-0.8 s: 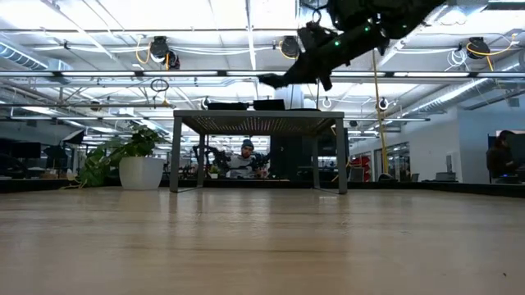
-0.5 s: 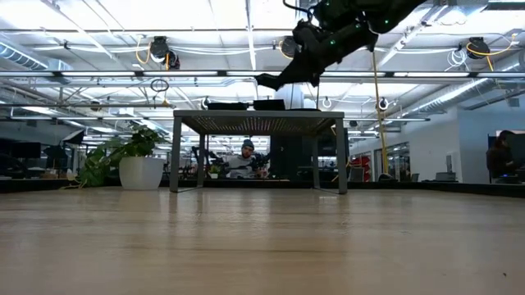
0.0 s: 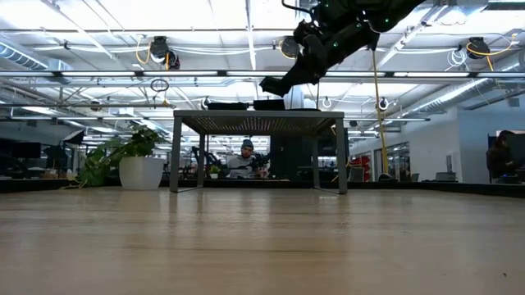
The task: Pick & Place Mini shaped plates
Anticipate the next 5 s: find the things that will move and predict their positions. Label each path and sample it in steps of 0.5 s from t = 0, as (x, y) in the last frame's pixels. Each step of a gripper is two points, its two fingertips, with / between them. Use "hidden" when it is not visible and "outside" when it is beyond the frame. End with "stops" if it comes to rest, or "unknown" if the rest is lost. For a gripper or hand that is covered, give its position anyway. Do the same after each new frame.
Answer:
small black plate: (273, 84) (267, 92) (268, 97) (269, 102) stops
robot's right gripper: (280, 89)/(280, 89) (274, 95)/(274, 95) (274, 95)/(274, 96) (280, 74)/(281, 77) (329, 43)/(329, 47) (362, 14)/(362, 21) (374, 44)/(375, 50) (380, 58)/(382, 65) (384, 72)/(386, 78) stops

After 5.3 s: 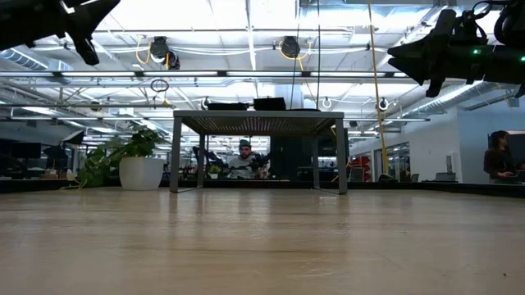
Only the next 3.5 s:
robot's left gripper: outside (119, 14)/(116, 6) (130, 55)/(127, 48) stops

